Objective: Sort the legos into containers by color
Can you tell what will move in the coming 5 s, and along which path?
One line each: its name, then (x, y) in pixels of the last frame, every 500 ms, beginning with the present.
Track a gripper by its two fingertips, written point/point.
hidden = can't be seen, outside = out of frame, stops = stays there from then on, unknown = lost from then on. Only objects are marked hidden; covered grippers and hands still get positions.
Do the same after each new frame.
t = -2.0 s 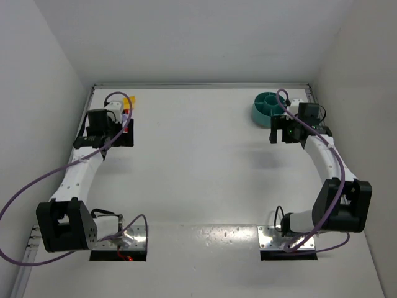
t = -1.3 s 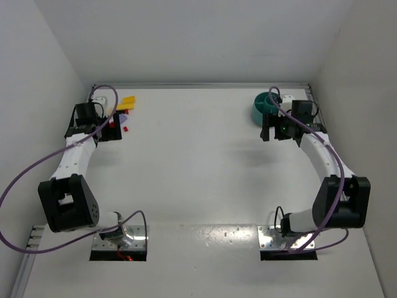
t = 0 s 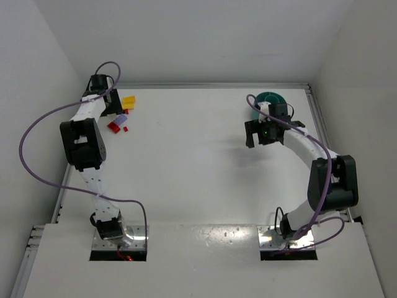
tan lego plate: (111, 114) (111, 114) (111, 114) (111, 114) (111, 114) hidden hidden hidden hidden (160, 132) (173, 136)
robot's left gripper: (107, 115)/(118, 112) (106, 114)/(118, 111) (104, 112)/(117, 108) (105, 116)/(118, 112) (103, 119)/(116, 115) (106, 120)/(116, 116) (111, 118)/(117, 116) (115, 121)/(121, 121) (128, 121)/(133, 124) (157, 135)/(160, 140) (183, 142)/(185, 148)
robot's right gripper: (247, 144)/(266, 139) (246, 146)/(265, 141) (245, 145)/(264, 141) (245, 145)/(264, 140) (244, 146)/(263, 141) (244, 147)/(263, 142) (244, 147)/(261, 142) (242, 147)/(258, 142) (233, 129)/(245, 126) (211, 126)/(219, 127) (195, 131)/(202, 131)

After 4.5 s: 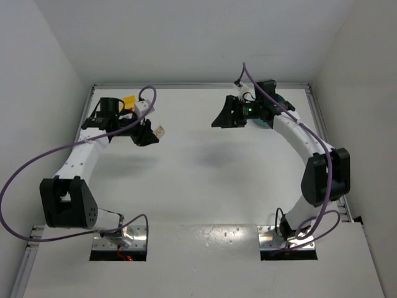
tan lego plate: (159, 132) (172, 135) (185, 138) (187, 138) (187, 138) (212, 125) hidden hidden (278, 111) stops
robot's left gripper: (156, 135)/(159, 140) (182, 142)/(184, 148) (185, 140)/(188, 146) (185, 140)/(188, 146) (185, 141)/(188, 147) (176, 133)/(186, 150) (158, 128)/(174, 140) (156, 127)/(172, 138) stops
robot's right gripper: (212, 125)/(221, 126) (196, 131)/(203, 131) (190, 135)/(196, 135) (188, 140)/(191, 140) (188, 140)/(191, 140) (209, 127)/(212, 125) (255, 117)/(259, 117) (267, 110)/(272, 110) (278, 109)/(283, 109) (279, 108)/(284, 108) (275, 108)/(287, 109)

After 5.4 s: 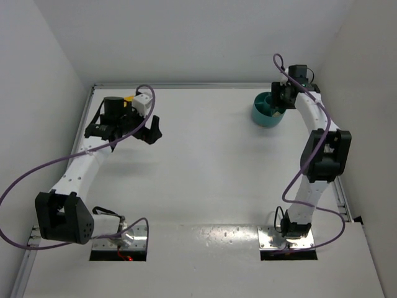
large red lego brick: hidden hidden (112, 130) (112, 130) (112, 130) (112, 130) (115, 132) (123, 137) (155, 139) (181, 141) (184, 144)
robot's left gripper: (145, 124)/(161, 134) (112, 129)/(128, 130) (108, 128)/(124, 128) (105, 131)/(122, 130) (104, 132)/(120, 131) (107, 131)/(120, 130) (112, 132)/(118, 131) (124, 135)/(129, 135) (166, 138)/(170, 142) (179, 143)/(183, 148) (181, 144)/(185, 150)
robot's right gripper: (271, 107)/(282, 107) (264, 103)/(274, 103) (261, 104)/(271, 104) (260, 105)/(271, 105) (261, 106)/(271, 105) (260, 107)/(270, 107) (259, 109)/(269, 108) (231, 132)/(237, 133) (202, 129)/(208, 131) (191, 135)/(197, 138) (181, 143)/(184, 145)

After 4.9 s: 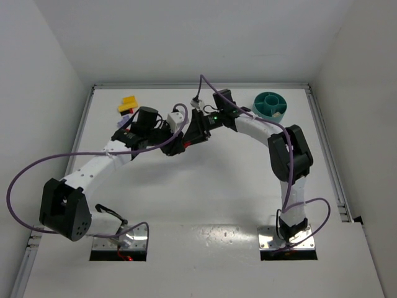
large red lego brick: (185, 143) (182, 144) (210, 124) (251, 96) (260, 107) (264, 106) (267, 106) (264, 107) stops
robot's left gripper: (181, 144)/(185, 149) (178, 142)/(184, 151) (161, 132)/(176, 146) (153, 126)/(170, 137) (150, 127)/(166, 137) (152, 128)/(167, 138) (152, 127)/(167, 138) (144, 126)/(161, 135) (126, 122)/(134, 123) (120, 134)/(133, 134) (120, 132)/(133, 131)
robot's right gripper: (182, 141)/(186, 144) (182, 142)/(183, 143) (203, 125)/(205, 125) (251, 95)/(255, 94) (259, 107)/(263, 106) (262, 105)/(266, 104) (265, 103)/(269, 102) (260, 103)/(274, 99) (251, 100)/(266, 96) (248, 103)/(263, 99) (247, 104)/(262, 100)

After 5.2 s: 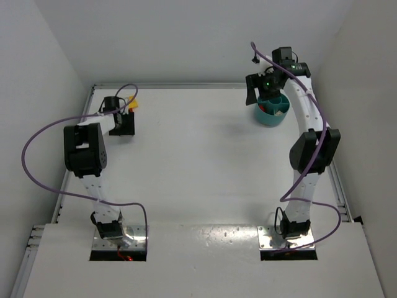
small red lego brick: hidden hidden (127, 130) (127, 130) hidden hidden hidden hidden (179, 140) (182, 143) (185, 145)
robot's left gripper: (120, 134)/(133, 134) (124, 130)/(135, 131) (126, 127)/(134, 129) (124, 129)/(132, 131) (123, 130)/(131, 132) (125, 130)/(129, 131) (154, 131)/(156, 133) (175, 142)/(177, 145) (179, 138)/(181, 141) (181, 142)/(183, 145) (184, 143)/(186, 146)
robot's right gripper: (247, 104)/(262, 100) (247, 104)/(262, 100) (247, 104)/(262, 100) (246, 105)/(260, 101) (246, 105)/(260, 101) (241, 109)/(255, 106) (216, 129)/(222, 135) (197, 127)/(199, 136) (187, 136)/(188, 145) (185, 140)/(187, 147) (183, 142)/(185, 148)

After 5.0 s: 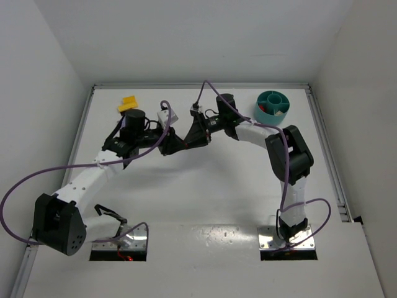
small red lego brick: (185, 145) (185, 147) hidden hidden (202, 122) hidden hidden hidden hidden hidden hidden
robot's left gripper: (184, 143)/(186, 146) (184, 145)/(186, 148) (184, 145)/(186, 149) (180, 138)/(188, 149) (163, 128)/(176, 141) (148, 123)/(166, 130) (143, 123)/(162, 130) (139, 121)/(159, 127) (135, 112)/(145, 114) (129, 115)/(142, 115) (128, 111)/(140, 110)
robot's right gripper: (183, 143)/(185, 148) (182, 145)/(183, 148) (182, 147)/(183, 149) (182, 149)/(182, 150) (205, 120)/(206, 120) (256, 105)/(257, 104) (264, 104)/(265, 103) (264, 103)/(272, 102) (259, 100)/(268, 98) stops

